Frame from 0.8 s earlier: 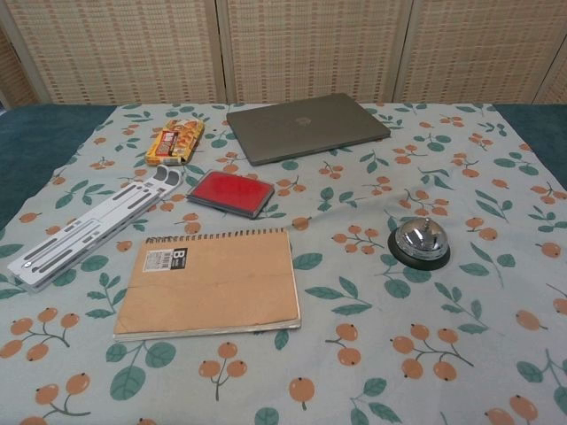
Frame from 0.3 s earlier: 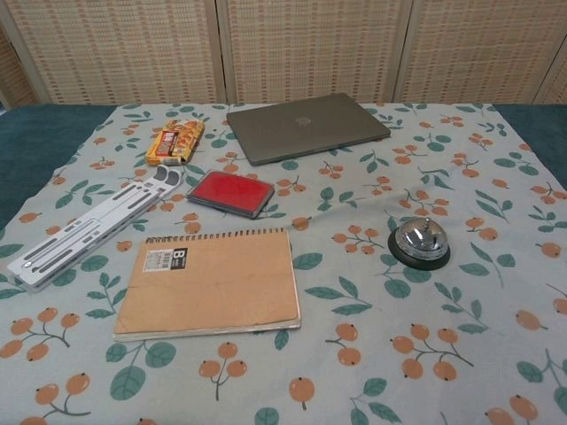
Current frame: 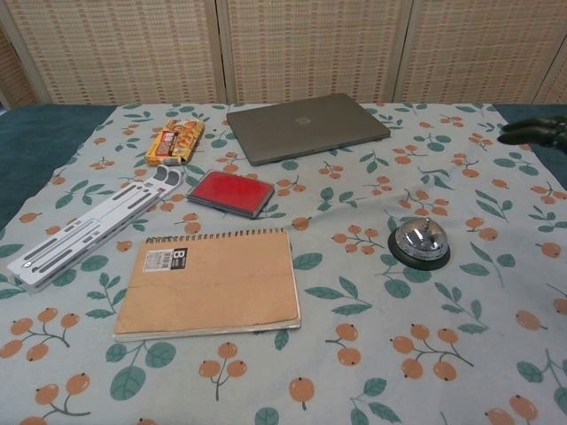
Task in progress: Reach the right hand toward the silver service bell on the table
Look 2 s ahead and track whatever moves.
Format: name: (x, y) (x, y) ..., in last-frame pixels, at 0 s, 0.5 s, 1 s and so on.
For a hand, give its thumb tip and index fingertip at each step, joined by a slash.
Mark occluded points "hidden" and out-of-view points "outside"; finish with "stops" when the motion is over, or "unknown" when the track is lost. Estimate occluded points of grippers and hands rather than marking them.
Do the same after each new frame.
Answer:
right robot hand: (565, 168)/(499, 139) (425, 227)/(366, 204) outside outside outside

